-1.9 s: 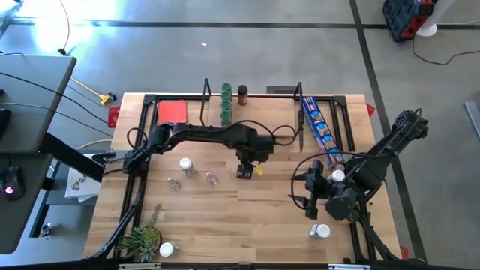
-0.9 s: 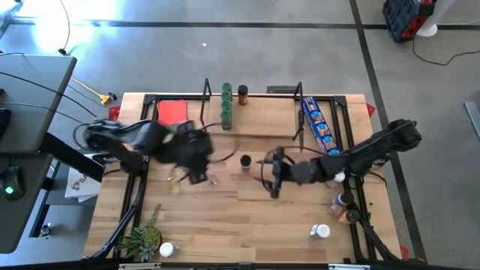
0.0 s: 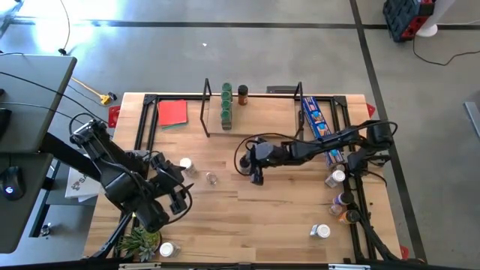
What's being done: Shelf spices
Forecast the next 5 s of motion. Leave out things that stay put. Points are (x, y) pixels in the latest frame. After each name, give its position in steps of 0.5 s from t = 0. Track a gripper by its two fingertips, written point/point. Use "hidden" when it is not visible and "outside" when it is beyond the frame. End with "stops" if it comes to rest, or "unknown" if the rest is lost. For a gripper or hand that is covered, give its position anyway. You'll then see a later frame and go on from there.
black-capped grey spice jar: (245, 164) (244, 133) (244, 109) (244, 104) (244, 103) (245, 105) (245, 107) (244, 106) stops
robot's left gripper: (186, 169)/(194, 183) (186, 169)/(194, 184) (186, 171)/(193, 187) (186, 172)/(193, 187) (187, 172)/(194, 187) (187, 173)/(194, 188) (189, 179)/(195, 194) stops
robot's right gripper: (241, 169)/(243, 157) (237, 145)/(239, 136) (243, 101)/(247, 94) (240, 103)/(245, 97) (239, 102)/(245, 94) (243, 101)/(249, 92) (253, 118)/(257, 113) (246, 114)/(249, 110) (245, 111)/(248, 108) (245, 109)/(248, 106) (251, 111)/(254, 107)

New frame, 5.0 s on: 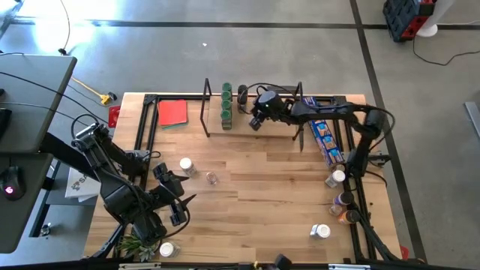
robot's left gripper: (189, 179)/(196, 194) (197, 179)/(205, 194) (205, 184)/(213, 199) (204, 186)/(212, 200) (204, 188)/(211, 202) (204, 188)/(211, 203) (204, 188)/(211, 203) (204, 187)/(211, 202) (204, 187)/(211, 201) (197, 190)/(204, 204) (200, 191)/(208, 205)
robot's right gripper: (251, 111)/(254, 107) (288, 177)/(287, 170) (346, 218)/(346, 210) (352, 218)/(355, 200) (352, 223)/(355, 205) (354, 222)/(357, 205) (347, 224)/(350, 211) (337, 224)/(341, 215) (277, 194)/(278, 184) (237, 179)/(237, 168) (252, 186)/(249, 169)

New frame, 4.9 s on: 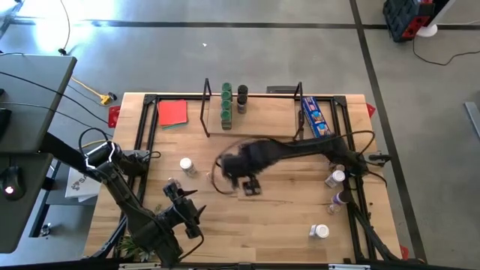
robot's left gripper: (198, 191)/(206, 205) (222, 184)/(226, 198) (228, 166)/(228, 179) (229, 161)/(229, 174) (230, 164)/(230, 174) (243, 128)/(245, 138) (239, 107)/(243, 115) (239, 103)/(243, 113) (240, 103)/(245, 112) (240, 102)/(244, 111) (237, 97)/(242, 109)
robot's right gripper: (247, 182)/(244, 166) (274, 198)/(277, 182) (271, 202)/(275, 187) stops

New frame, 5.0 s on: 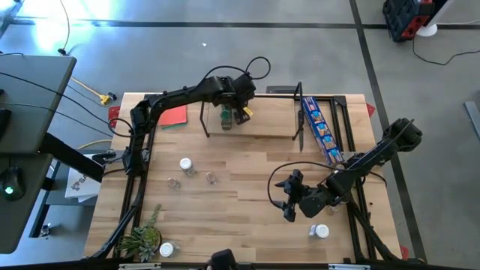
black-capped purple spice jar: hidden hidden hidden hidden hidden (330, 199) (321, 201) hidden (243, 130) (243, 126) (242, 121)
robot's left gripper: (238, 97)/(243, 109) (239, 99)/(244, 112) (230, 94)/(236, 107) (220, 135)/(226, 149) (212, 166)/(219, 179) (212, 166)/(219, 179) (213, 165)/(220, 178) (208, 168)/(216, 180) (204, 169)/(212, 182) stops
robot's right gripper: (270, 202)/(274, 186) (270, 202)/(274, 186) (281, 202)/(284, 185) (319, 213)/(320, 195) (342, 205)/(351, 191) (340, 207)/(346, 196) (303, 189)/(307, 180) (253, 140)/(256, 131) (246, 131)/(249, 123) (242, 125)/(246, 115) (242, 121)/(246, 112)

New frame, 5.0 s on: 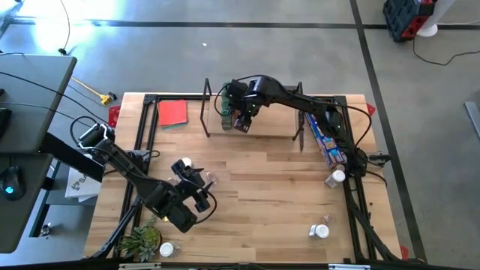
robot's right gripper: (242, 121)/(246, 112) (241, 120)/(246, 110) (238, 107)/(243, 98) (238, 104)/(239, 101) (243, 103)/(244, 101) (242, 100)/(243, 97) (237, 96)/(239, 94) (239, 96)/(241, 94) (239, 96)/(241, 94) (240, 113)/(241, 110) (244, 113)/(245, 110)

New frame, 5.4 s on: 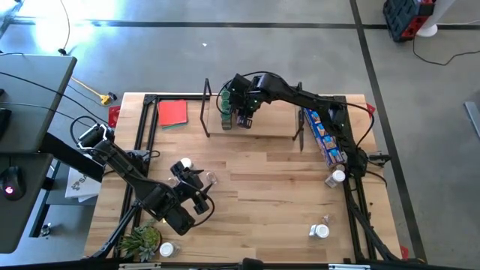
robot's right gripper: (243, 114)/(243, 111) (238, 107)/(239, 105) (242, 108)/(243, 105) (242, 108)/(243, 105) (243, 119)/(244, 117) (241, 111)/(242, 108) (272, 107)/(273, 104) (306, 189)/(306, 185) (317, 227)/(316, 220) (330, 241)/(329, 223) (322, 240)/(324, 223)

